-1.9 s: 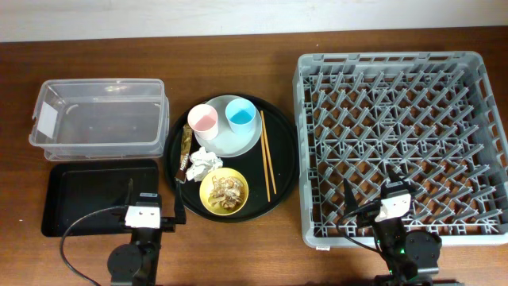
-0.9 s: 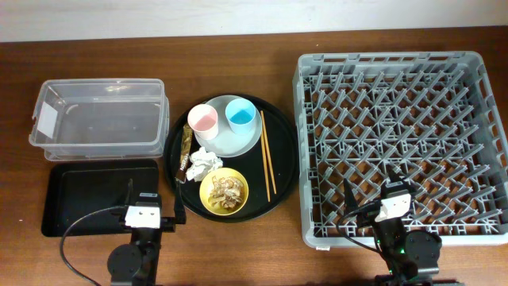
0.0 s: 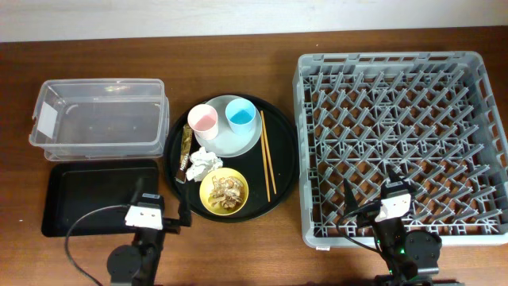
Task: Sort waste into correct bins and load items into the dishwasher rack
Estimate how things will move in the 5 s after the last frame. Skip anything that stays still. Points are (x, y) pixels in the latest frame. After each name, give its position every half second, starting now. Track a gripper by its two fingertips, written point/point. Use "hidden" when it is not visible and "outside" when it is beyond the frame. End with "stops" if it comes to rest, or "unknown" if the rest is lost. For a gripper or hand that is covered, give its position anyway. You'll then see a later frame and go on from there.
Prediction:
gold and brown wrapper: (184, 153) (184, 153) (184, 153) (184, 153) (184, 153) (184, 153) (183, 152) (164, 140) (105, 107) (99, 115) (107, 125)
robot's left gripper: (141, 180)/(184, 184) (174, 188)/(208, 202) (155, 167)/(176, 162) (177, 165)/(179, 164) (170, 172)/(181, 169) (170, 174)/(181, 171) (173, 172)/(185, 170) (179, 173)/(180, 173) (135, 124)/(135, 124) (107, 136)/(111, 131) (144, 147)/(164, 132)

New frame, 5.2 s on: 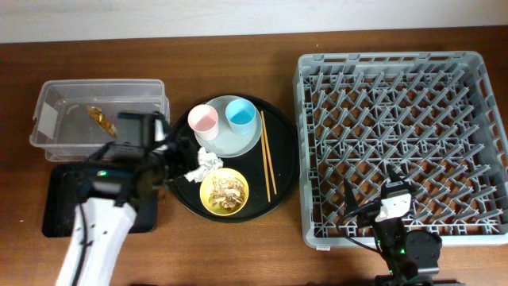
crumpled white napkin: (203, 164) (203, 164) (203, 166) (184, 157) (139, 129) (133, 128) stops
yellow bowl: (224, 191) (224, 191) (225, 193) (227, 195) (227, 195) (227, 195) (227, 195) (227, 195) (182, 196) (126, 196) (110, 182)
food scraps: (226, 193) (226, 193) (228, 195) (229, 197) (229, 197) (229, 197) (229, 197) hidden hidden (109, 203) (105, 199)
robot's left gripper: (166, 164)/(195, 151) (181, 170)/(213, 163) (181, 173)/(214, 166) (195, 173)/(196, 173) (122, 109)/(122, 109) (108, 120)/(141, 100) (230, 198)/(243, 200) (247, 203)/(256, 205) (244, 195)/(244, 195) (140, 172)/(140, 172) (109, 165)/(109, 165)

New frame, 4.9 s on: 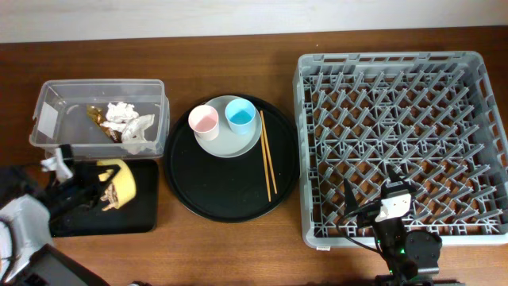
yellow bowl: (117, 183) (89, 179) (81, 181) (87, 183) (124, 169) (204, 178) (206, 182) (203, 184) stops
food scraps: (109, 195) (95, 210) (93, 214) (96, 214) (96, 214) (94, 209) stops
robot's left gripper: (120, 169)/(120, 169) (83, 171)/(83, 171) (76, 176)/(76, 176) (78, 177)/(78, 177) (117, 159)/(117, 159) (227, 175)/(227, 175) (231, 183)/(231, 183) (228, 184)/(231, 184) (184, 133)/(196, 130) (91, 161)/(123, 128) (92, 161)/(124, 128)
robot's right gripper: (346, 180)/(387, 170) (346, 180)/(387, 170) (346, 180)/(387, 170) (346, 180)/(387, 170) (346, 180)/(387, 170) (346, 180)/(387, 170) (346, 180)/(387, 170) (346, 180)/(387, 170) (346, 180)/(387, 170) (349, 175)/(390, 165) (339, 121)/(375, 111)

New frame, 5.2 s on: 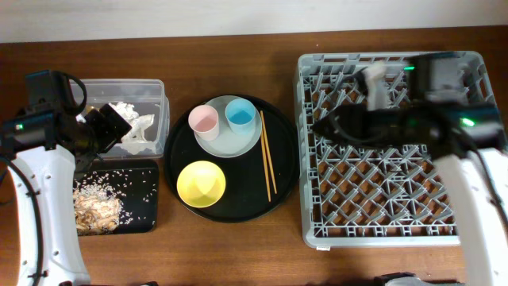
wooden chopstick: (265, 159) (265, 159) (265, 159) (264, 159) (259, 161) (262, 163) (264, 164) hidden hidden (323, 125) (317, 146)
robot's right gripper: (315, 129)/(330, 132) (264, 175)/(274, 172) (260, 185)/(269, 183) (268, 182)/(269, 182) (276, 167)/(276, 167) (260, 180)/(272, 178) (259, 181)/(266, 179) (262, 183)/(269, 181) (270, 173)/(271, 173) (326, 151)/(326, 151) (315, 153)/(329, 152)

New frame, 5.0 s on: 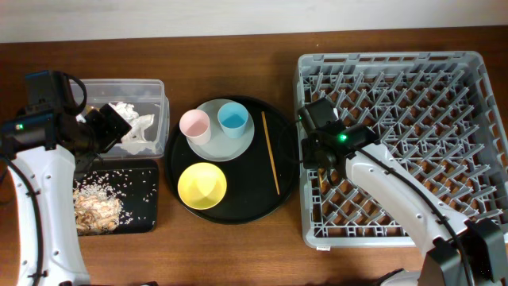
wooden chopstick: (271, 153) (271, 153) (277, 150) (292, 145) (307, 139) (317, 139) (317, 153) stops
robot's right gripper: (315, 153)/(329, 152) (264, 158)/(278, 154) (262, 166)/(274, 162) (270, 168)/(275, 167) (277, 140)/(277, 140) (321, 150)/(321, 150) (316, 157)/(325, 156) (252, 154)/(263, 151) (221, 123)/(231, 115) (228, 128)/(228, 127) (302, 68)/(303, 68)

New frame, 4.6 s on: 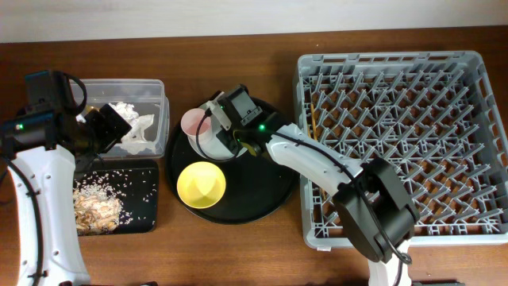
blue cup: hidden hidden (301, 87) (312, 88) (300, 84) (312, 86) (323, 97) stops
robot's right gripper: (228, 127)/(228, 127) (316, 66)/(316, 66) (312, 85)/(312, 85) (326, 89)/(325, 90) (307, 87)/(307, 87) (321, 96)/(321, 96) (340, 102)/(343, 105) (337, 151)/(352, 149) (296, 164)/(312, 160) (303, 141)/(319, 139) (306, 154)/(309, 153)

